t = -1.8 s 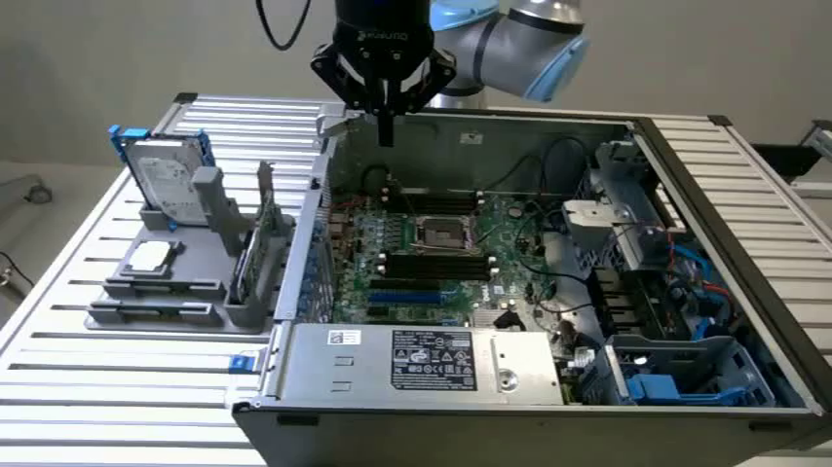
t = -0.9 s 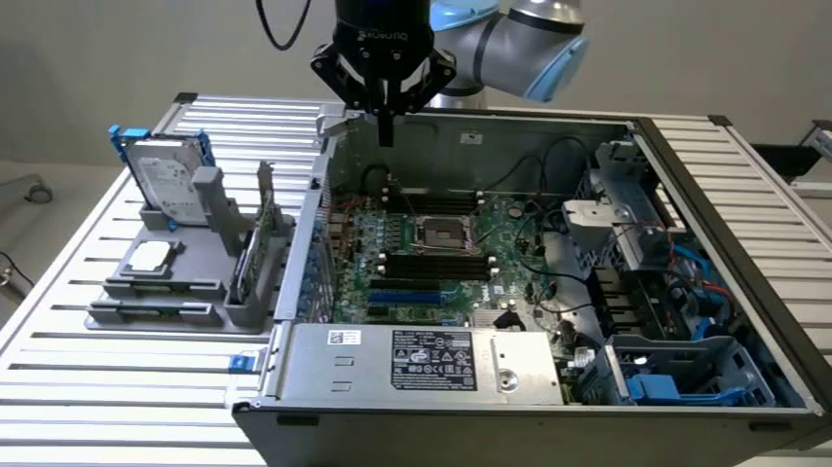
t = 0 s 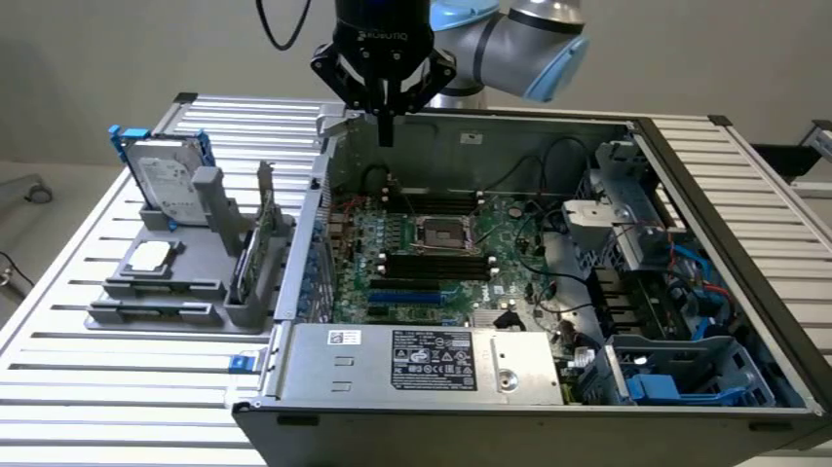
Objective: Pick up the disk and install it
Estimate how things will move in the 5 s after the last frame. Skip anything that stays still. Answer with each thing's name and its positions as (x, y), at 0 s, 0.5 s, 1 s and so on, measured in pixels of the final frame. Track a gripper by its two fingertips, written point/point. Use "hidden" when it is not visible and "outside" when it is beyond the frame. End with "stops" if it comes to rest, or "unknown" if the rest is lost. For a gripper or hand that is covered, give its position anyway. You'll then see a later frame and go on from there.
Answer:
gripper: (390, 147)/(390, 147) (389, 147)/(388, 147) (368, 146)/(367, 146) (346, 147)/(345, 147) (325, 149)/(324, 149) (304, 149)/(304, 149) (284, 144)/(284, 144) (265, 137)/(265, 137) (247, 131)/(247, 131) (229, 124)/(229, 124) (212, 118)/(212, 118)

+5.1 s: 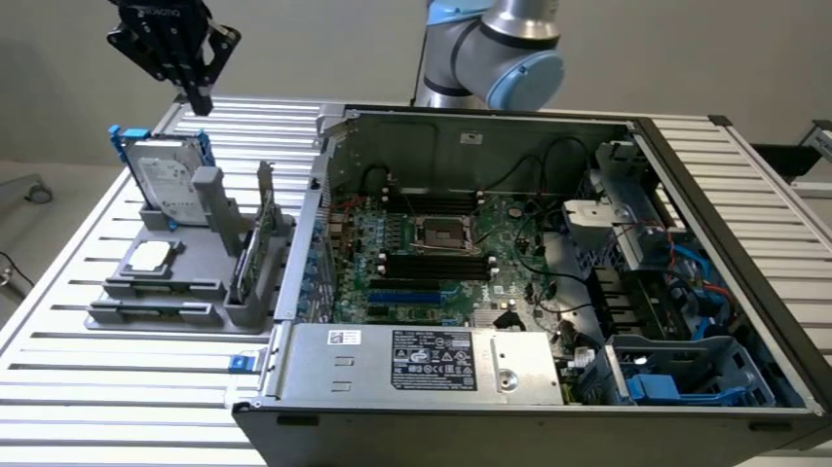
gripper: (209, 117)/(209, 117) (192, 114)/(192, 114) (175, 118)/(174, 118) (157, 120)/(157, 120) (139, 121)/(139, 121) stops

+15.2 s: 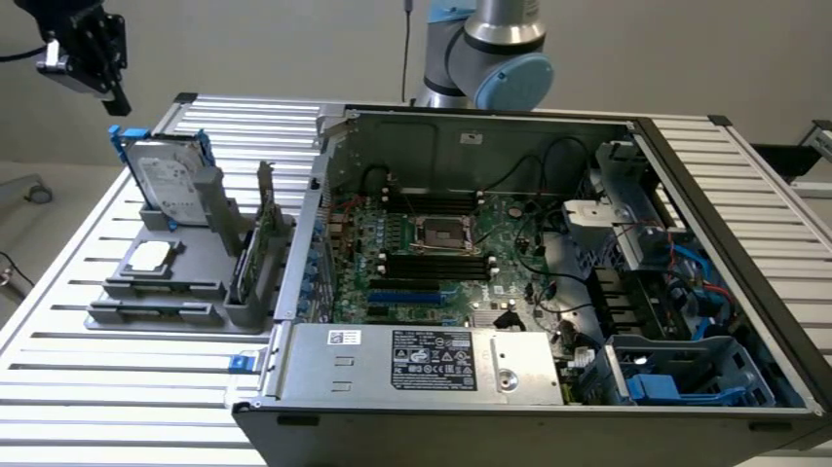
gripper: (124, 119)/(124, 119) (126, 118)/(125, 118) (129, 113)/(122, 123) (133, 112)/(124, 129) (137, 119)/(127, 135) (140, 125)/(130, 141) (144, 128)/(133, 148) (147, 133)/(136, 154) (150, 139)/(139, 160) (153, 145)/(142, 165) (155, 149)/(145, 170)

